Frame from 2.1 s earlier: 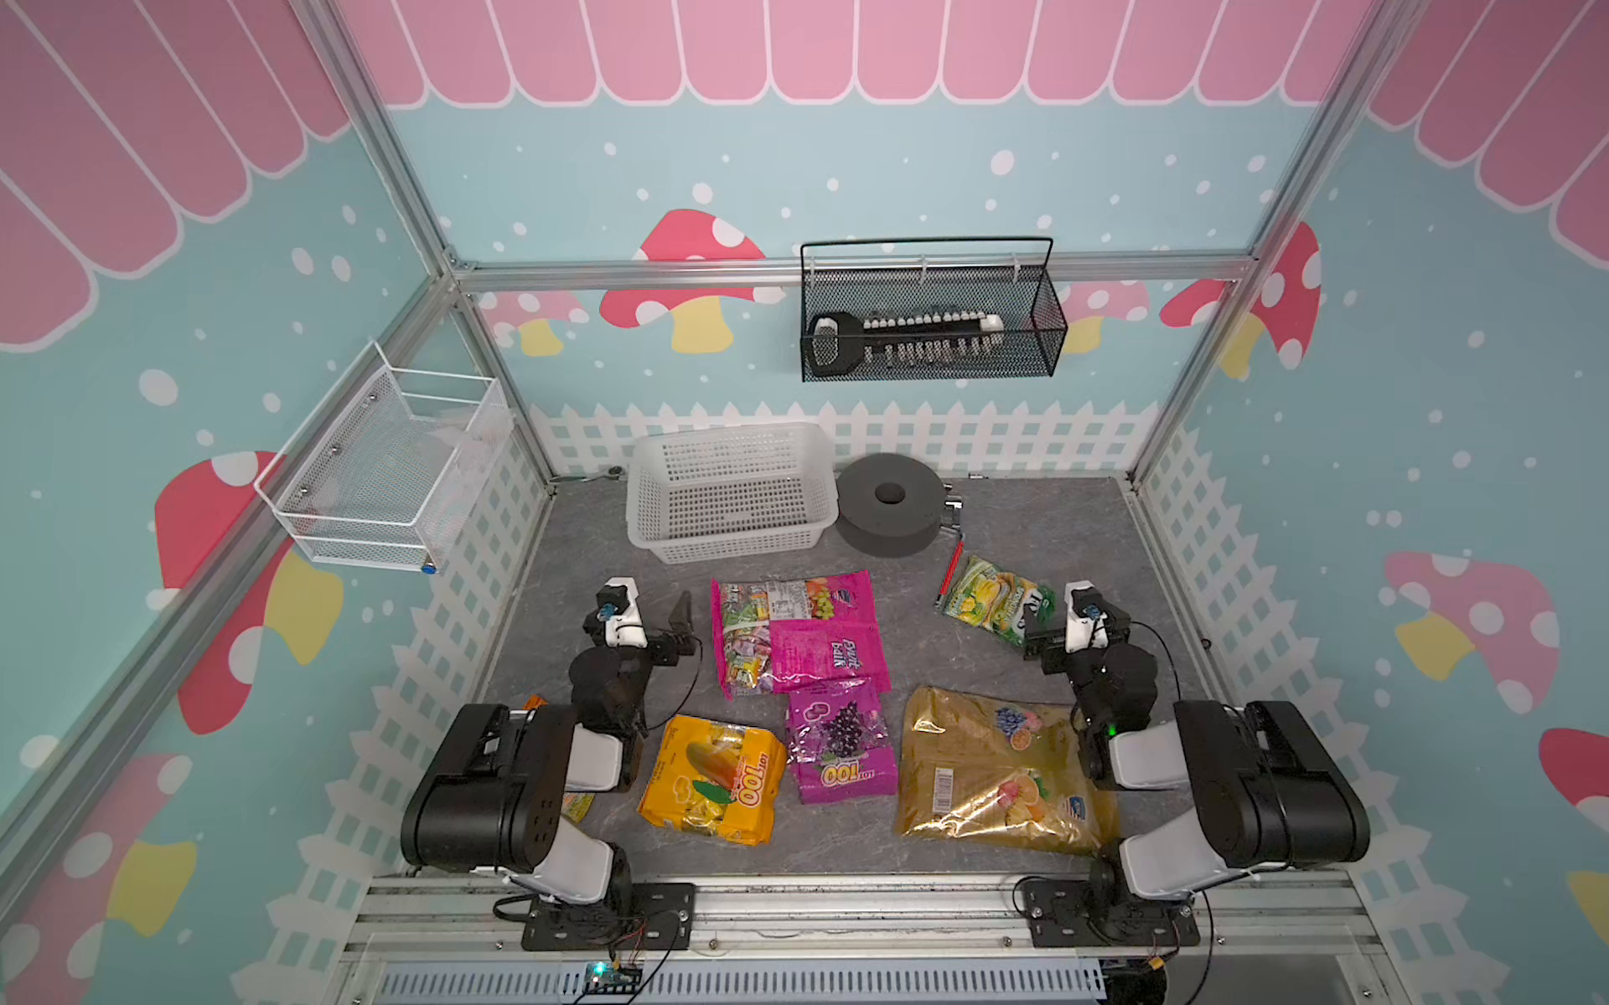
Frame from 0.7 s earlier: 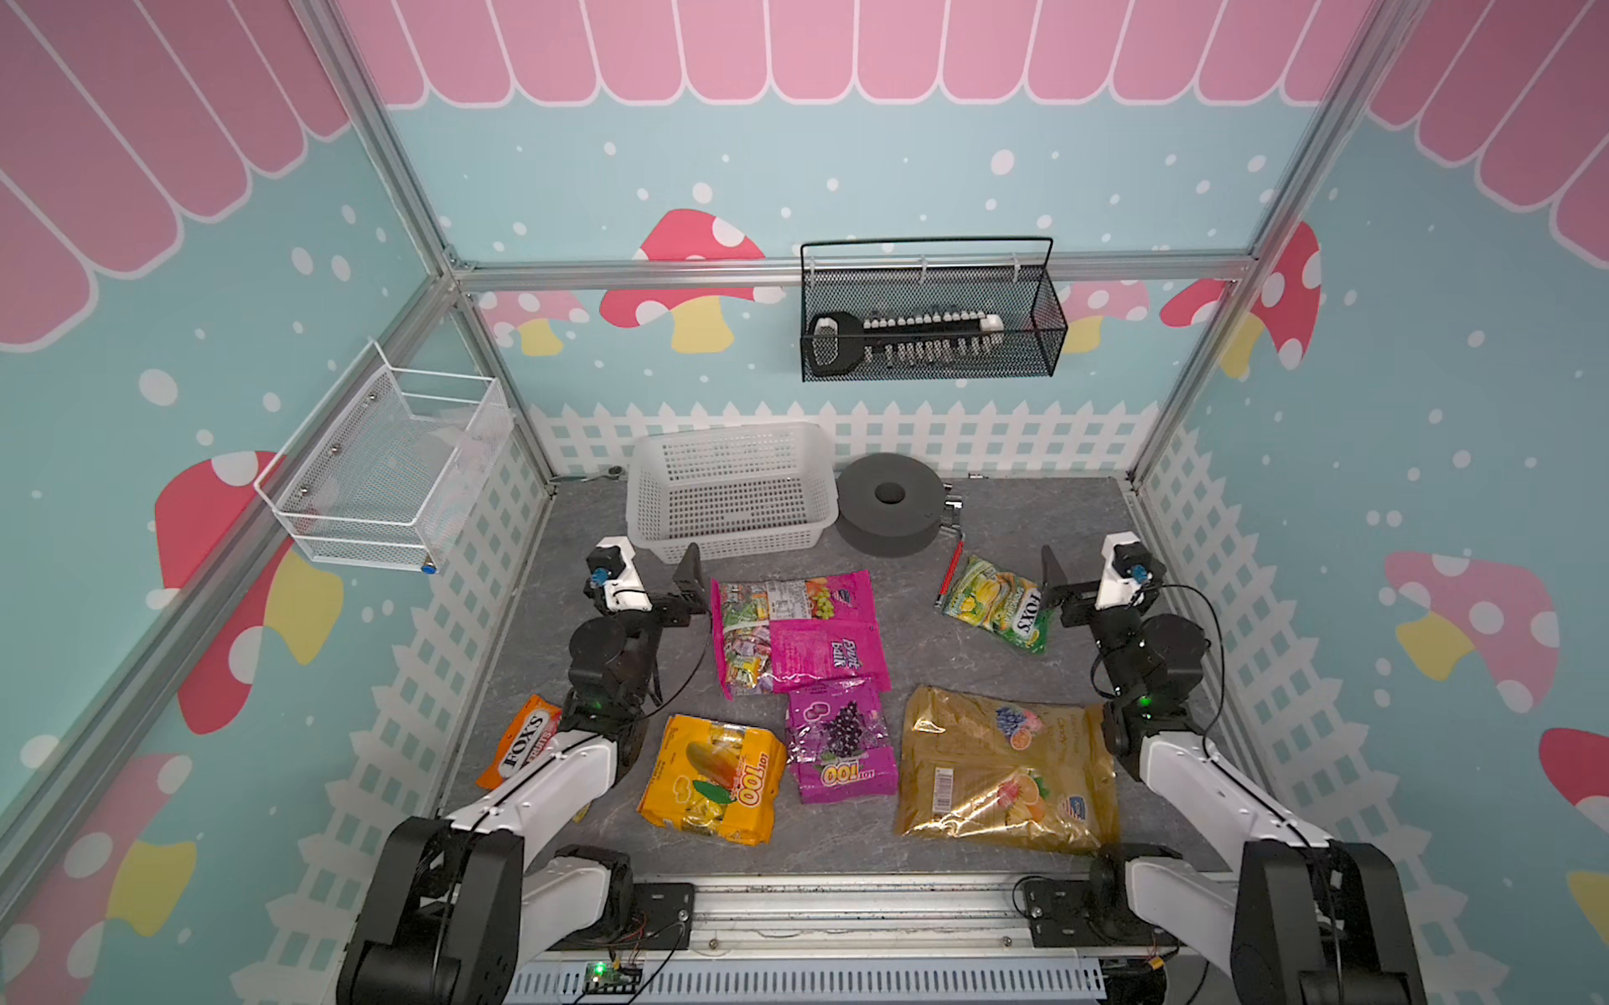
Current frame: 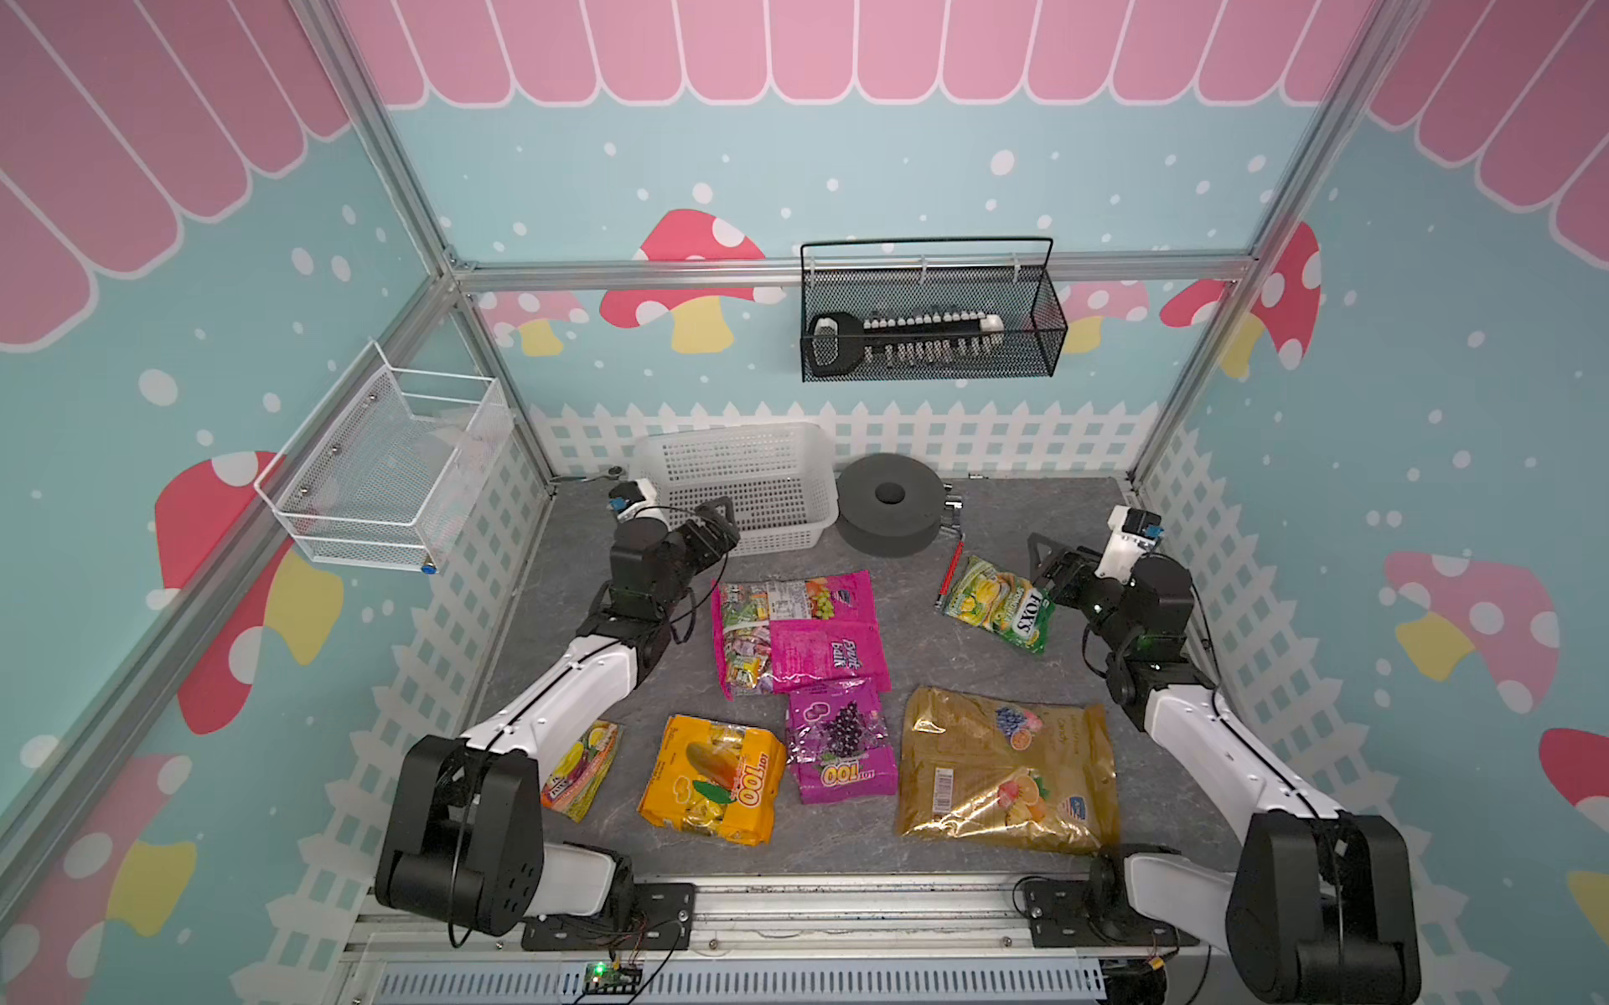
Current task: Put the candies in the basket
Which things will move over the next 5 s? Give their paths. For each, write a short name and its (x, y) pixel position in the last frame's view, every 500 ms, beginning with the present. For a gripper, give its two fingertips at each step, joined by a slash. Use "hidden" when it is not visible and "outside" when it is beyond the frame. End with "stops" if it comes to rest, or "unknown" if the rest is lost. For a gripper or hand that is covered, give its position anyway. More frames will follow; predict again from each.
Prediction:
white plastic basket: (732, 490) (732, 490) (732, 490) (732, 490) (736, 491) (745, 496) (753, 506) (760, 512) stops
robot's left gripper: (685, 530)/(728, 501) (790, 501)/(839, 495) (828, 501)/(874, 497) (820, 503)/(868, 497) (827, 498)/(868, 492) (839, 509)/(863, 506) (851, 528)/(873, 523) (858, 539)/(880, 534) (862, 539)/(894, 532) (835, 515)/(869, 508) (725, 523)/(761, 510)
robot's right gripper: (1033, 536)/(1076, 550) (975, 548)/(996, 564) (959, 519)/(967, 538) (935, 501)/(942, 521) (926, 505)/(932, 523) (927, 514)/(932, 530) (943, 508)/(953, 524) (975, 560)/(1006, 578) (1023, 606)/(1061, 628) (1029, 629)/(1058, 648) (1033, 616)/(1034, 617)

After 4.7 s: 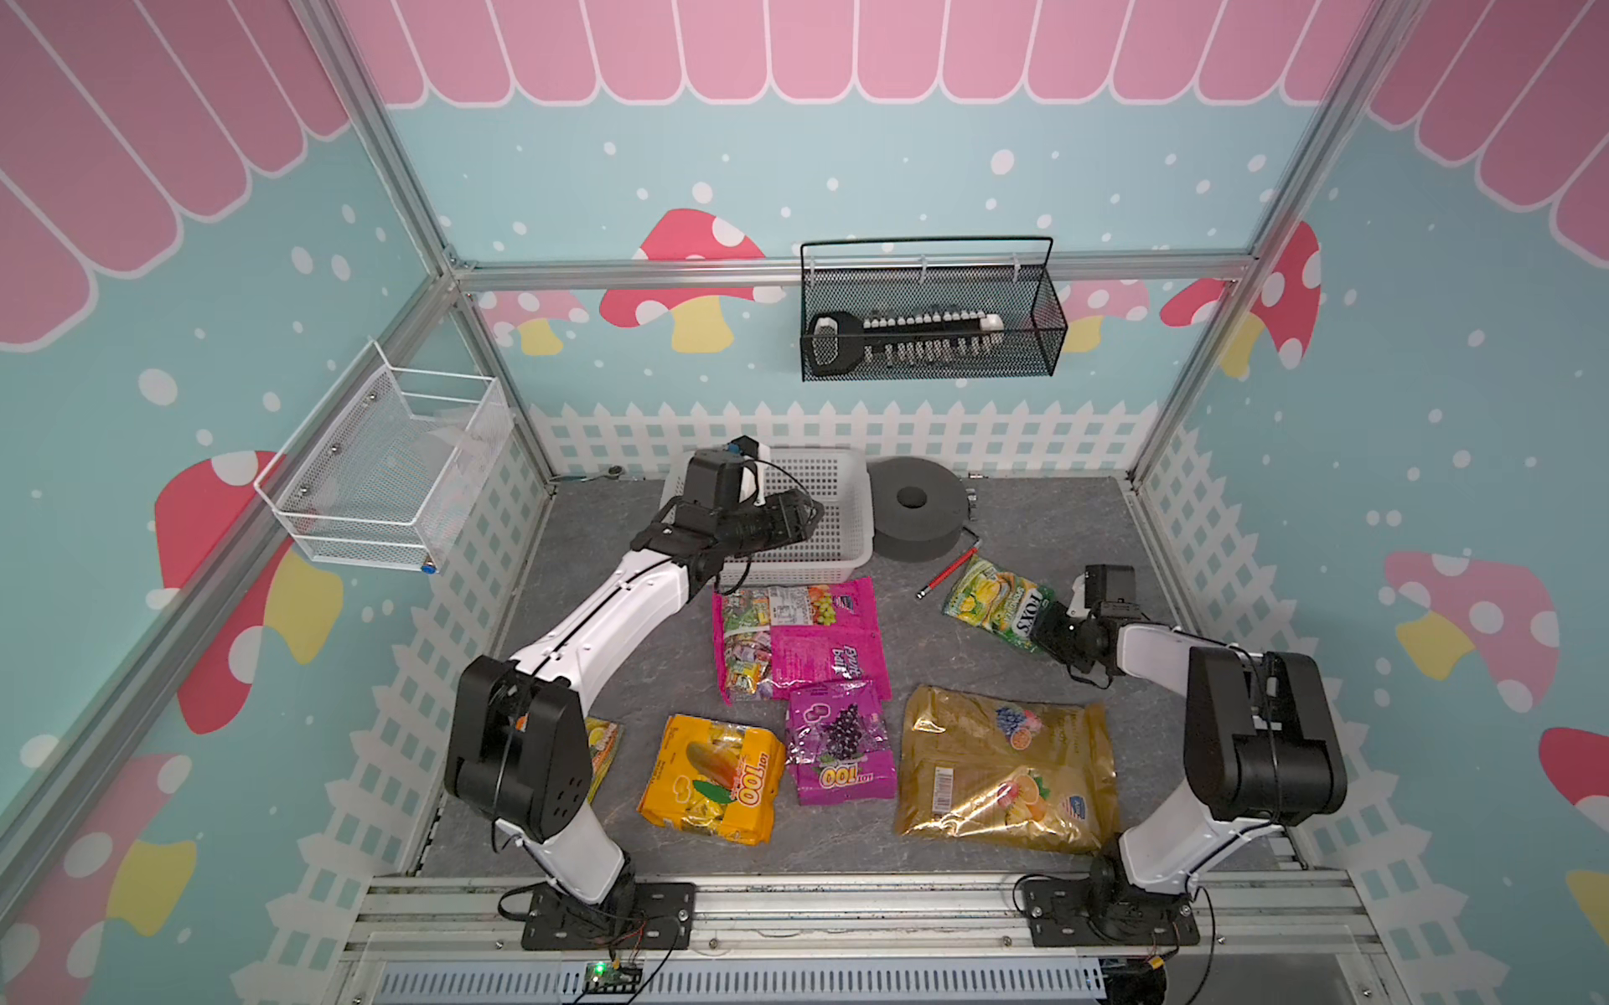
green Fox's candy bag: (1001, 603) (1011, 573) (909, 504) (810, 486) (762, 509) (751, 509) (738, 511) (733, 518) (742, 523) stops
robot's left gripper: (788, 521)/(822, 511) (694, 536)/(731, 519) (684, 552)/(722, 533) (671, 566)/(710, 546) (666, 582)/(704, 560) (663, 578)/(701, 554) (655, 574)/(694, 544) (654, 571)/(693, 541) (662, 565)/(692, 546) (671, 556)/(697, 542) (656, 544)/(690, 527)
robot's right gripper: (1033, 633)/(1039, 637) (1015, 560)/(1016, 560) (916, 488)/(917, 488) (806, 465)/(807, 465) (752, 470)/(753, 470) (749, 481)/(750, 481) (734, 469)/(734, 470) (729, 501)/(729, 501) (760, 522)/(761, 522) (759, 517)/(765, 518) (762, 507)/(784, 510)

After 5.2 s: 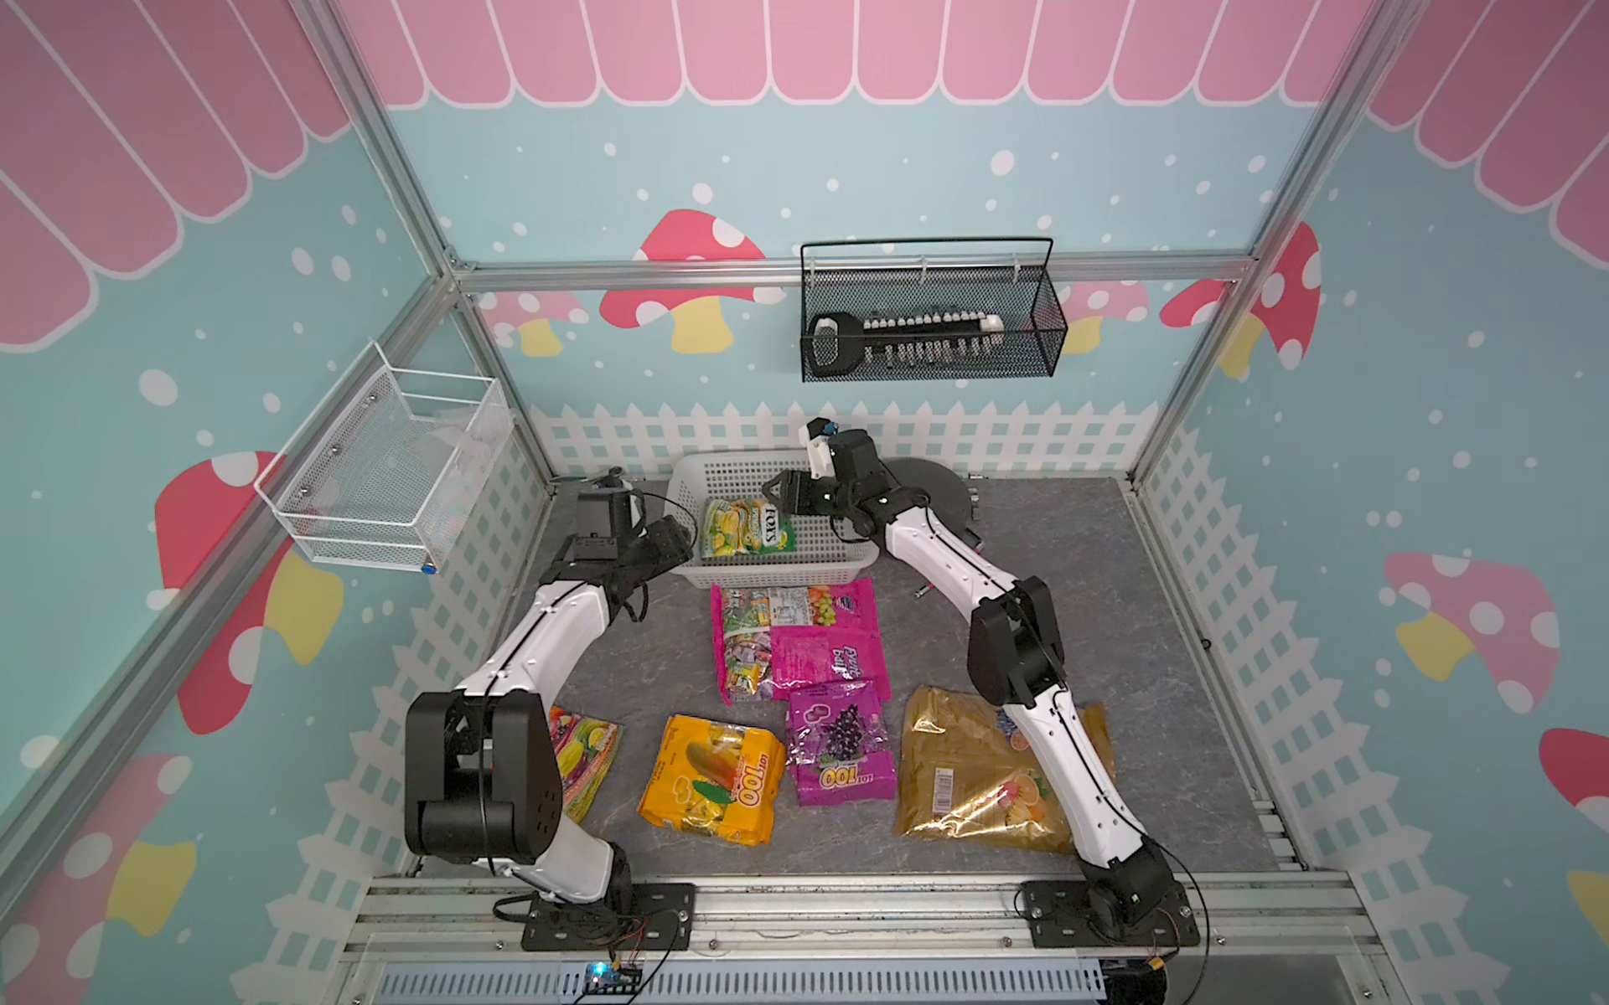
orange Fox's candy bag: (548, 756) (548, 756) (548, 756) (552, 754) (574, 728) (618, 676) (615, 681) (615, 683) (625, 671) (635, 658) (642, 650)
robot's left gripper: (652, 551)/(687, 534) (634, 642)/(664, 611) (561, 739)/(575, 693) (507, 808)/(510, 739) (525, 794)/(529, 731) (651, 736)/(661, 681) (593, 722)/(614, 664) (549, 751)/(565, 693) (600, 707)/(617, 660) (606, 706)/(621, 666) (617, 697)/(624, 678)
robot's right gripper: (765, 486)/(790, 487) (792, 509)/(820, 500) (802, 550)/(831, 526) (798, 560)/(830, 530) (803, 555)/(837, 525) (789, 576)/(819, 548) (747, 605)/(771, 579) (694, 629)/(716, 600) (679, 646)/(701, 623) (676, 635)/(699, 619) (673, 633)/(694, 620)

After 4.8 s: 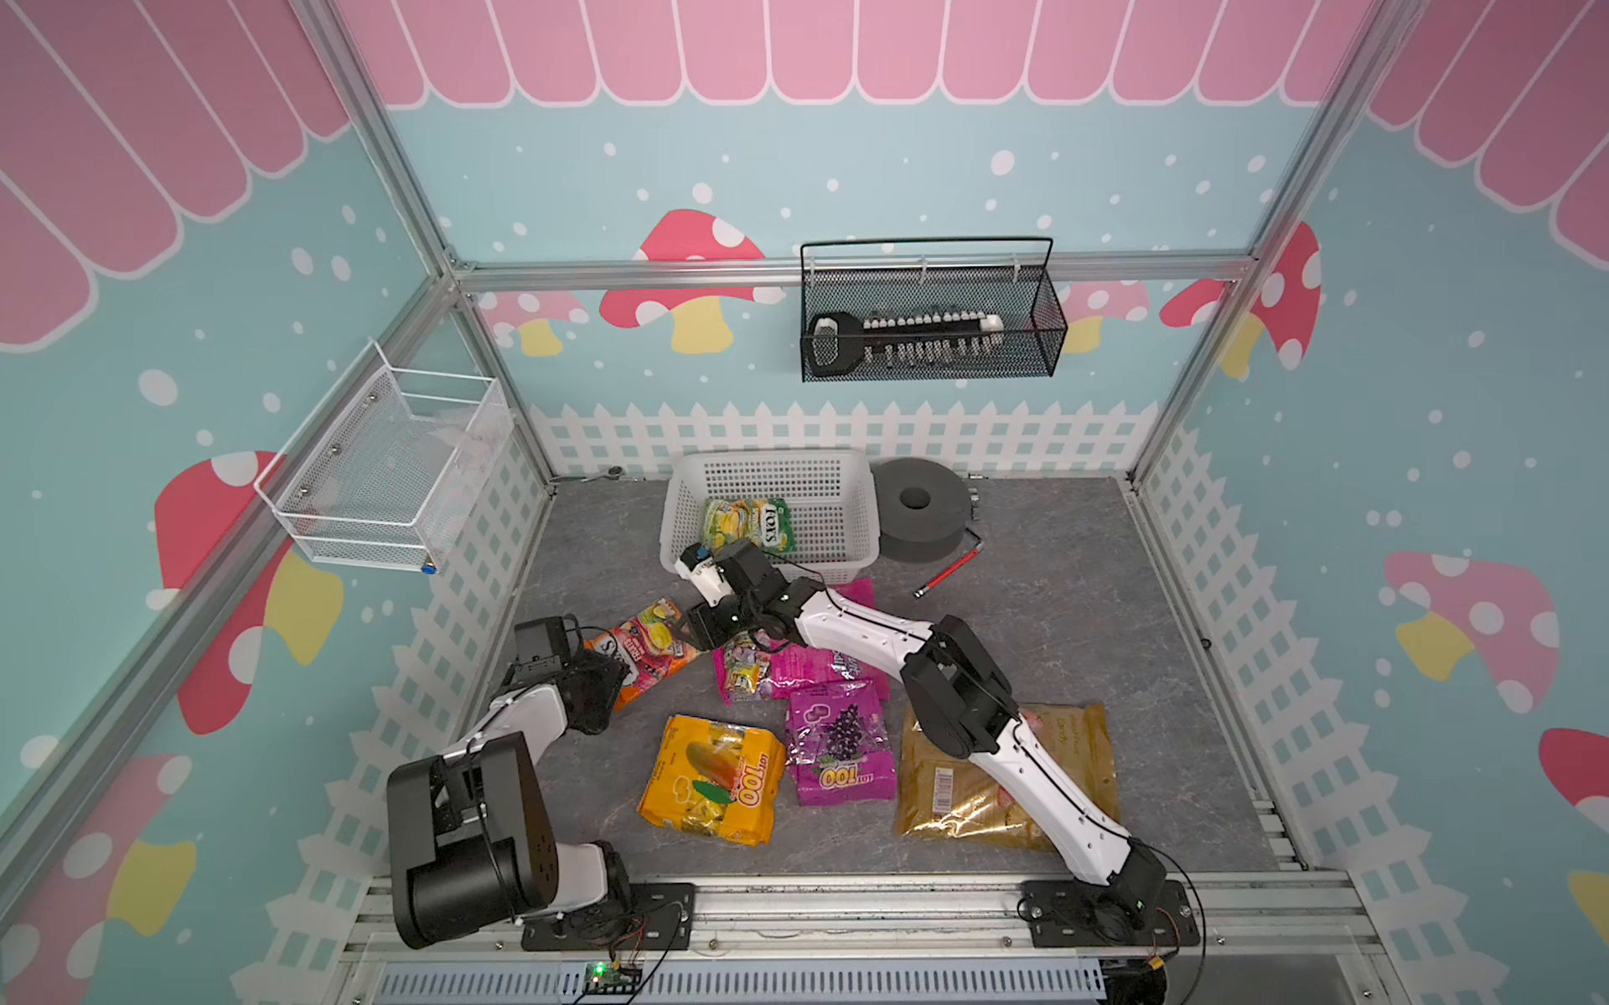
orange Fox's candy bag: (641, 651) (643, 649) (644, 647) (646, 646) (648, 641) (651, 637) (653, 602) (692, 525) (748, 502) (783, 512) (802, 521)
robot's left gripper: (612, 701)/(624, 670) (623, 692)/(624, 690) (609, 698)/(619, 678) (615, 693)/(634, 656) (632, 673)/(641, 658) (638, 662)/(639, 660) (643, 612)/(645, 610) (683, 534)/(685, 532) (750, 489)/(752, 488) (797, 491)/(798, 490) (806, 507)/(807, 507)
robot's right gripper: (673, 632)/(694, 619) (674, 632)/(695, 620) (673, 634)/(701, 617) (680, 626)/(705, 615) (681, 623)/(699, 616) (684, 622)/(696, 617) (688, 611)/(712, 598) (721, 537)/(748, 524) (822, 535)/(851, 531) (875, 538)/(911, 532) (884, 538)/(921, 531)

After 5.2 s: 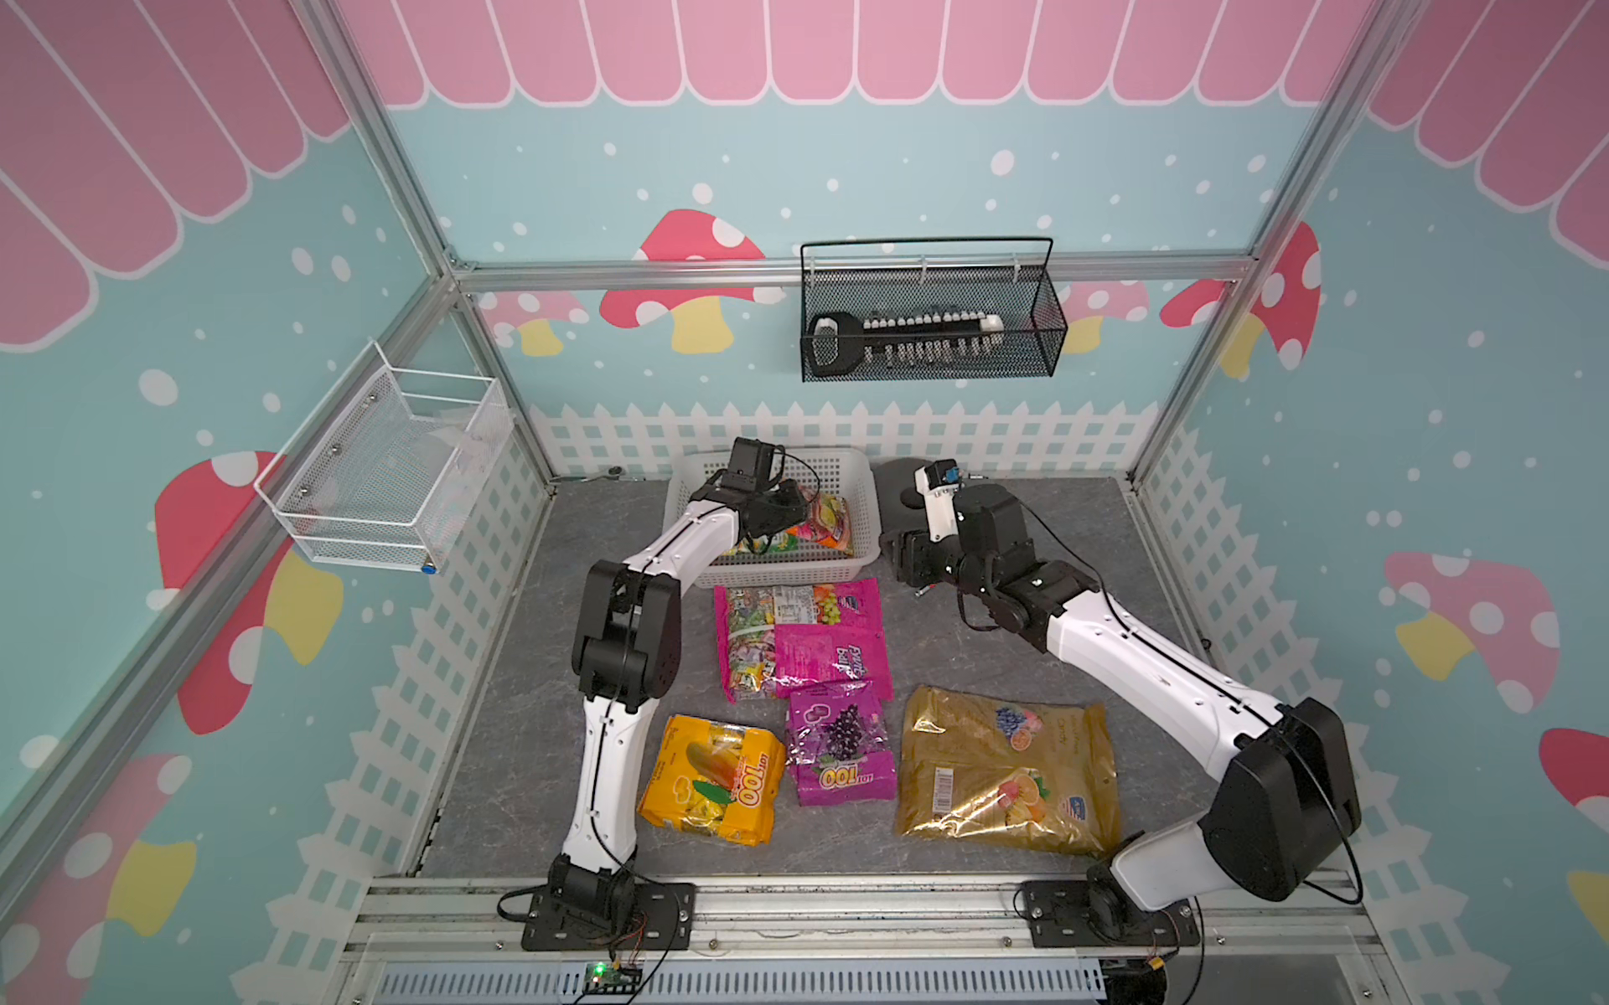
purple grape candy bag: (840, 739) (840, 739) (840, 739) (840, 739) (840, 739) (840, 739) (842, 741) (848, 743) (852, 735) (872, 703) (885, 697)
robot's left gripper: (792, 513)/(808, 506) (762, 513)/(792, 503) (789, 517)/(792, 516) (796, 529)/(800, 527) (784, 484)/(798, 479) (741, 561)/(768, 554) (728, 557)/(759, 553) (727, 546)/(759, 543) (751, 545)/(788, 549) (833, 631)/(849, 681) (862, 643)/(870, 691)
robot's right gripper: (882, 539)/(918, 533) (876, 544)/(911, 538) (875, 551)/(908, 545) (874, 556)/(907, 550) (856, 601)/(886, 592) (853, 690)/(883, 679) (860, 705)/(872, 700) (872, 703)/(876, 702) (876, 697)/(877, 696) (881, 671)/(882, 670) (892, 667)/(893, 665)

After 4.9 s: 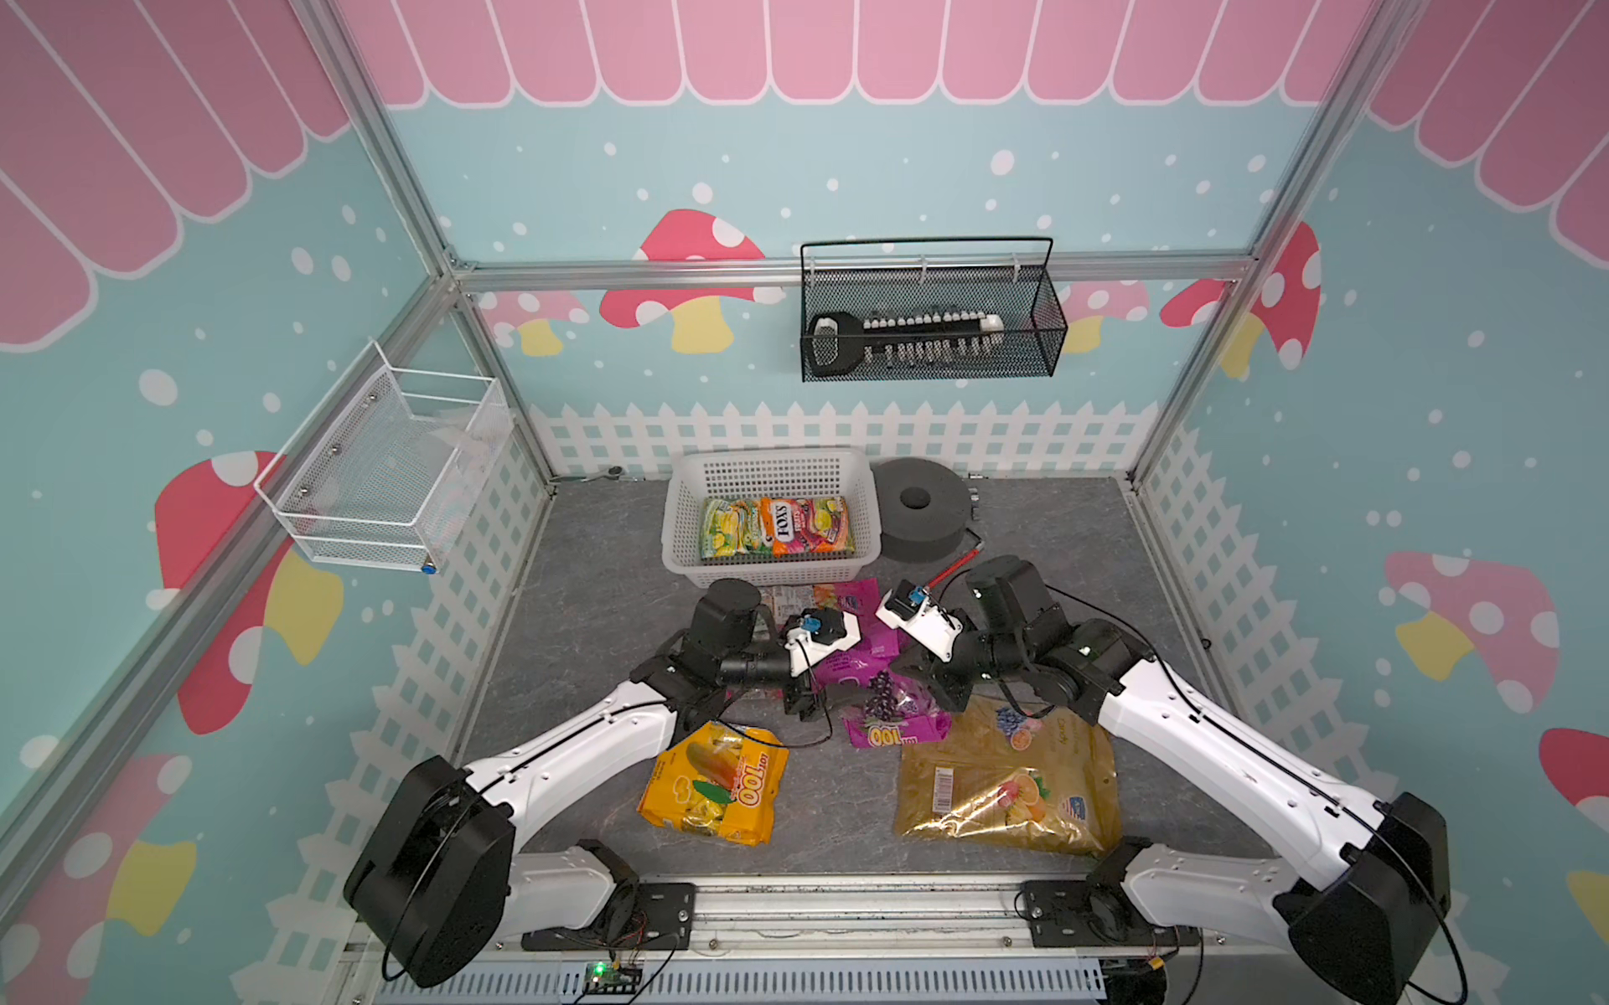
purple grape candy bag: (885, 696) (888, 701) (882, 697) (876, 688) (856, 637) (834, 572) (803, 524) (814, 515) (818, 520) (809, 523) (796, 519)
robot's left gripper: (862, 641)/(871, 694) (863, 657)/(865, 677) (866, 665)/(866, 666) (864, 651)/(864, 652) (842, 606)/(842, 607) (812, 546)/(813, 547) (777, 490)/(778, 490) (784, 476)/(785, 476) (778, 496)/(779, 496) (762, 499)/(763, 498) (758, 496)/(758, 495)
robot's right gripper: (892, 665)/(892, 664) (895, 669)/(895, 668) (895, 666)/(895, 664) (889, 659)/(903, 632) (907, 639)/(951, 597) (885, 629)/(930, 597) (879, 598)/(926, 570) (886, 590)/(934, 565) (886, 595)/(934, 570) stops

